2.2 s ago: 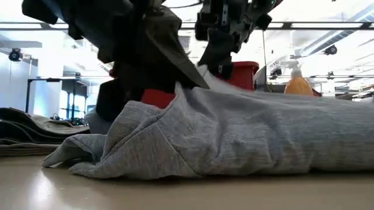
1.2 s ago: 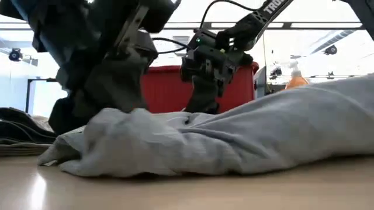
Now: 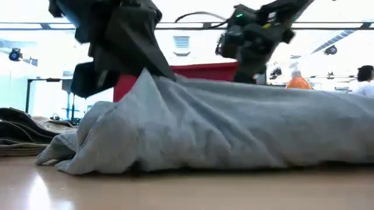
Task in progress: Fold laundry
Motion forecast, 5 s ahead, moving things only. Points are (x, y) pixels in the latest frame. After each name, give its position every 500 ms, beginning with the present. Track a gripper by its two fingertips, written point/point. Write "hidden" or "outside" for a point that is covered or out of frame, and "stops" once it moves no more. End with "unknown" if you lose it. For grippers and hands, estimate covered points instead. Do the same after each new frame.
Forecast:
grey t-shirt: (225, 125) (229, 130) (230, 136) (227, 137) (225, 138) (225, 142) stops
left gripper: (176, 80)/(173, 79) (160, 104)/(156, 102) (158, 120)/(154, 118) (157, 102)/(153, 101) (151, 94)/(147, 93) (148, 99)/(144, 97) (190, 95)/(184, 94) (197, 110)/(190, 109) (197, 118)/(190, 117) (198, 120)/(190, 118) (199, 122)/(190, 120)
right gripper: (235, 85)/(239, 89) (275, 67)/(263, 82) (303, 90)/(274, 95) outside outside outside (335, 83)/(330, 79) (298, 92)/(295, 89) (285, 102)/(281, 99) (282, 110)/(277, 107) (278, 118)/(273, 115)

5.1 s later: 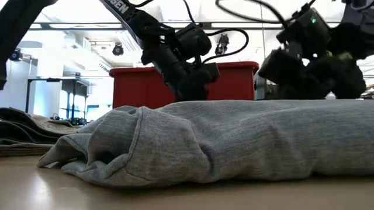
left gripper: (199, 122)/(191, 120) (194, 123)/(188, 121) (190, 120)/(185, 118) (190, 121)/(184, 120) (190, 123)/(186, 122) (190, 120)/(187, 119) (190, 116)/(187, 116) (191, 118)/(188, 117) (192, 120)/(188, 119) (193, 123)/(189, 121) (205, 120)/(198, 118)
right gripper: (278, 120)/(272, 117) (279, 121)/(275, 119) (280, 122)/(277, 120) (280, 122)/(277, 120) (280, 122)/(277, 120) (280, 123)/(277, 120) (279, 123)/(276, 121) (273, 120)/(271, 119) (266, 117)/(266, 117) (259, 113)/(261, 114) (239, 101)/(242, 103)

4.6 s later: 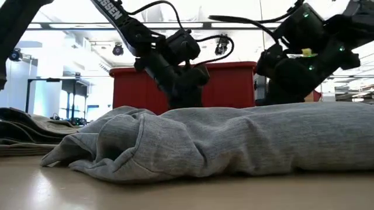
left gripper: (193, 123)/(189, 122) (207, 120)/(200, 117) (238, 80)/(226, 88) (236, 86)/(228, 90) (235, 92)/(229, 93) (230, 91)/(226, 91) (226, 86)/(223, 86) (224, 84)/(221, 84) (214, 82)/(211, 82) (203, 95)/(200, 95) (199, 101)/(193, 99)
right gripper: (257, 113)/(259, 114) (235, 99)/(238, 100) (243, 80)/(245, 82) (240, 81)/(243, 83) (238, 83)/(241, 84) (244, 82)/(251, 85) (276, 103)/(272, 103) (283, 112)/(280, 111) (266, 101)/(267, 102) (256, 103)/(259, 104) (275, 112)/(279, 113)

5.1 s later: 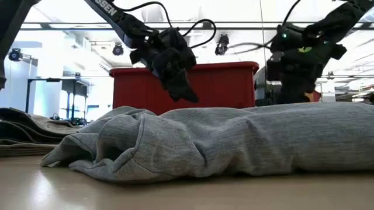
grey t-shirt: (226, 141) (226, 141) (226, 141) (226, 141) (227, 141) (230, 140) (242, 140) (250, 140) stops
left gripper: (198, 101)/(192, 100) (209, 92)/(201, 92) (260, 63)/(246, 68) (291, 95)/(272, 99) (265, 119)/(259, 117) (266, 113)/(261, 112) (266, 83)/(259, 84) (237, 46)/(231, 46) (234, 24)/(228, 25) stops
right gripper: (280, 114)/(284, 114) (299, 120)/(301, 120) (290, 116)/(293, 116) (288, 122)/(291, 121) (278, 121)/(281, 120) (266, 118)/(269, 118) (255, 113)/(260, 113) (249, 93)/(254, 97) (262, 74)/(265, 90) (304, 92)/(303, 100) (346, 110)/(341, 111)

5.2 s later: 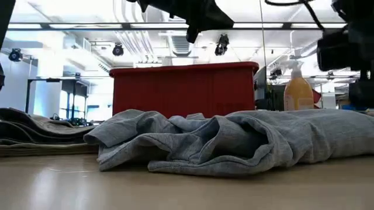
right gripper: (362, 117)/(356, 115) (364, 121)/(359, 119) (369, 124)/(364, 121) (334, 112)/(342, 115) (312, 105)/(327, 111) (317, 106)/(329, 111) (328, 110)/(335, 112) (362, 119)/(356, 117) (361, 122)/(355, 120) (356, 122)/(351, 119) (352, 121)/(347, 118)

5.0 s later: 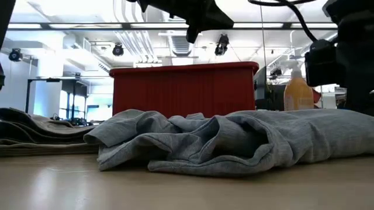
left gripper: (234, 25)/(228, 26) (234, 25)/(228, 26) (234, 25)/(228, 26) (235, 23)/(229, 24) (236, 19)/(230, 21) (238, 15)/(232, 16) (246, 5)/(237, 7) outside outside (205, 105)/(246, 24) (174, 106)/(226, 43)
right gripper: (352, 121)/(347, 118) (340, 116)/(336, 114) (335, 113)/(331, 111) (333, 112)/(328, 109) (339, 116)/(334, 113) (343, 119)/(339, 116) stops

